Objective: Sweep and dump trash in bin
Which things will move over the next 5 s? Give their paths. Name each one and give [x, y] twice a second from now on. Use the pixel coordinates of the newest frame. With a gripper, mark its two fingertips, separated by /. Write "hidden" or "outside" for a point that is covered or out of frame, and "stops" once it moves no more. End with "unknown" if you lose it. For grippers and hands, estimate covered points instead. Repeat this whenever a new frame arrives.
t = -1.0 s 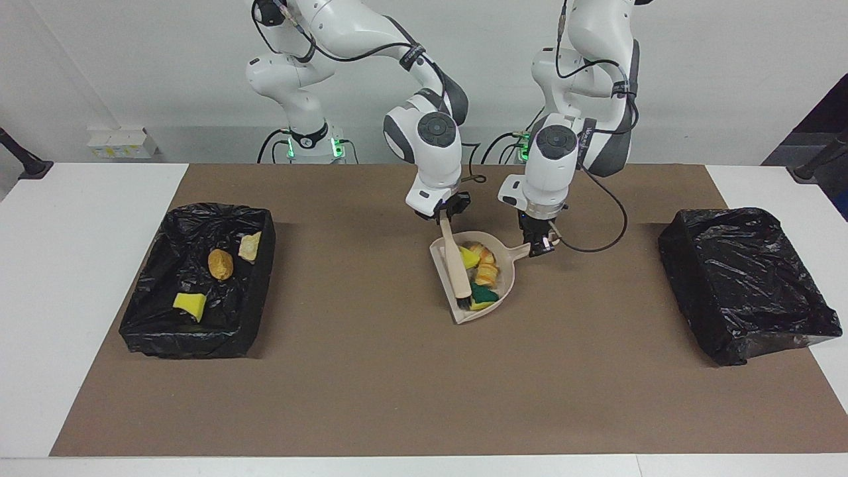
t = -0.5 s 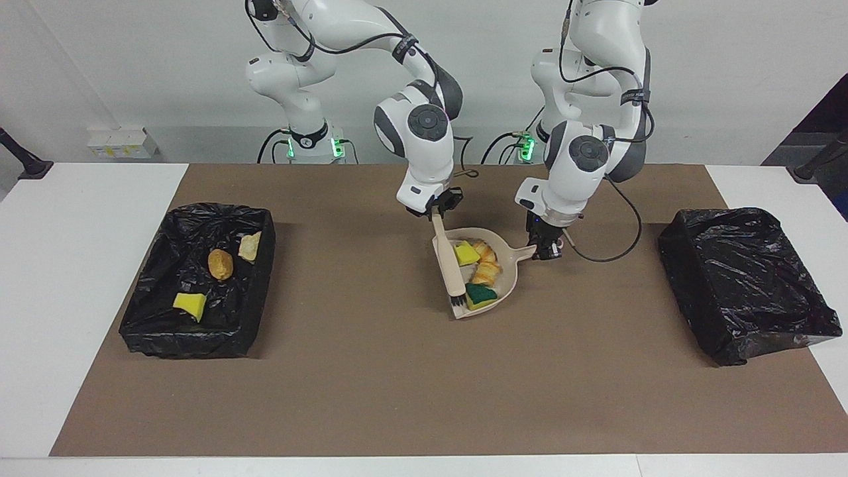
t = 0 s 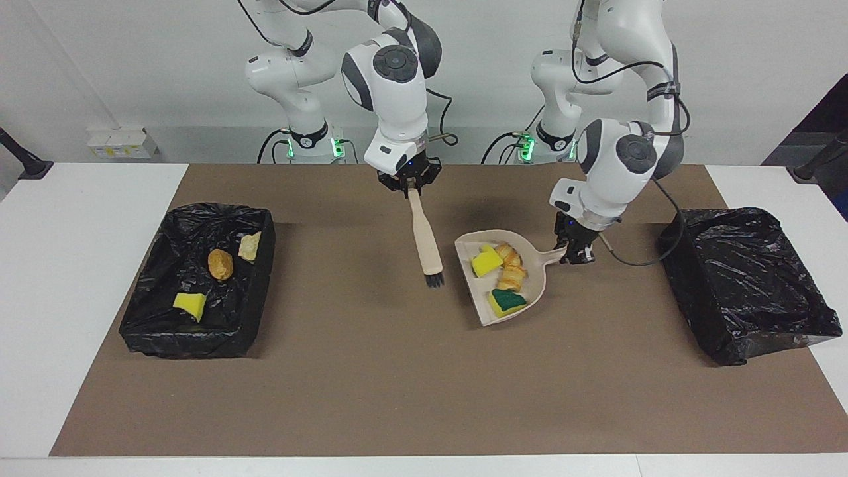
beige hand brush: [424, 237] [446, 221] [467, 205] stops
beige dustpan: [504, 274] [566, 268] [626, 262] [696, 256] [790, 251] [812, 245] [829, 218] [782, 250] [713, 276] [641, 314] [545, 337]
yellow sponge piece: [486, 261] [547, 255] [605, 249] [671, 247] [759, 245] [716, 269] stops
green and yellow sponge: [506, 302] [573, 297] [636, 292] [705, 287] [798, 281] [768, 307] [775, 315] stops
small croissant: [509, 256] [569, 249] [626, 242] [693, 237] [782, 231] [731, 247] stops
golden bread piece: [511, 277] [575, 271] [635, 266] [702, 261] [792, 256] [739, 275] stops
robot's left gripper: [560, 252]/[565, 262] [635, 243]/[643, 254] [713, 232]/[722, 243] [805, 199]/[816, 209] outside outside outside outside [774, 225]/[787, 235] [669, 250]/[684, 257] [542, 273]/[555, 276]
robot's right gripper: [406, 197]/[417, 195] [417, 187]/[428, 186] [462, 169]/[472, 169] [465, 179]/[474, 179] [461, 184]/[470, 184] [460, 185]/[469, 185] [459, 187]/[473, 187] [454, 188]/[477, 189] [402, 177]/[438, 183] [298, 172]/[340, 177] [235, 153]/[281, 163]

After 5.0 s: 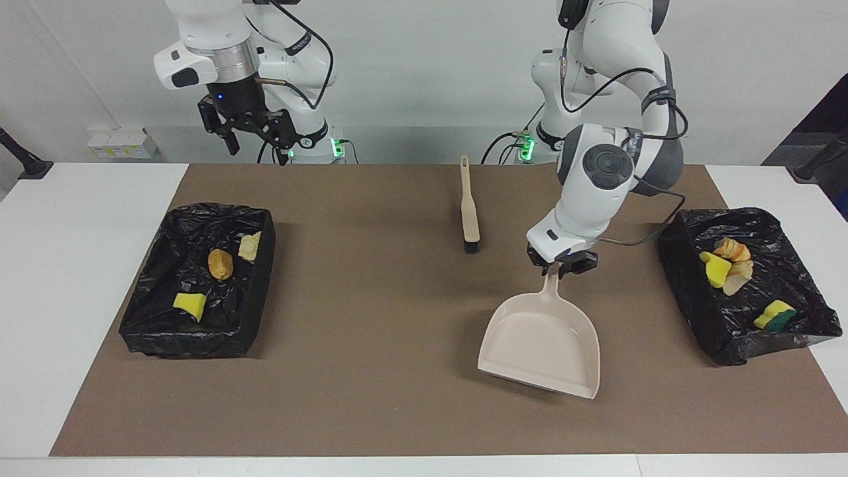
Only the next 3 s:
beige dustpan: [542, 338] [495, 334] [472, 333] stops
robot's left gripper: [539, 273]/[552, 276] [471, 274]/[484, 275] [486, 276]/[520, 275] [583, 283]/[626, 283] [656, 242]/[701, 244] [653, 219]/[698, 223] [650, 219]/[696, 223]
robot's right gripper: [233, 153]/[279, 163] [225, 157]/[272, 168] [213, 158]/[260, 168] [217, 158]/[263, 167] stops

